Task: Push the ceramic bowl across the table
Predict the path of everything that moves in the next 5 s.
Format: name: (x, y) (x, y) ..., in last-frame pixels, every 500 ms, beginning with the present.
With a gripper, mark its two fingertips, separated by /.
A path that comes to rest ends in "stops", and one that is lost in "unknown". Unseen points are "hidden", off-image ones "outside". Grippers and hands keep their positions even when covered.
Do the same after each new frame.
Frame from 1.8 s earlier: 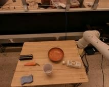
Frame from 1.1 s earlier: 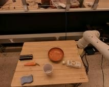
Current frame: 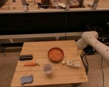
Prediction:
robot's right gripper: (77, 55)/(74, 45) (76, 56)/(73, 45) (75, 56)/(72, 46) (74, 56)/(71, 46) (74, 56)/(71, 46) (73, 56)/(70, 46) (73, 56)/(69, 46) (72, 56)/(69, 46) (72, 56)/(69, 46) stops

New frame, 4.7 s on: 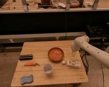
robot's right gripper: (72, 56)/(68, 46) (72, 56)/(68, 47) (71, 56)/(68, 47) (71, 56)/(67, 47) (71, 56)/(67, 47) (71, 56)/(67, 47) (71, 56)/(67, 47) (70, 56)/(66, 47) (70, 56)/(66, 47) (70, 56)/(66, 47) (69, 55)/(66, 48)

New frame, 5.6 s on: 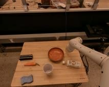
orange ceramic bowl: (56, 55) (56, 55) (56, 55) (55, 55) (54, 55) (53, 55) (53, 55) stops
robot's right gripper: (66, 53)/(66, 52) (65, 53)/(65, 52) (64, 54)/(64, 53) (63, 54)/(63, 53) (63, 54)/(62, 53) (62, 54)/(62, 53) (62, 54)/(61, 53) (61, 54)/(61, 53) stops

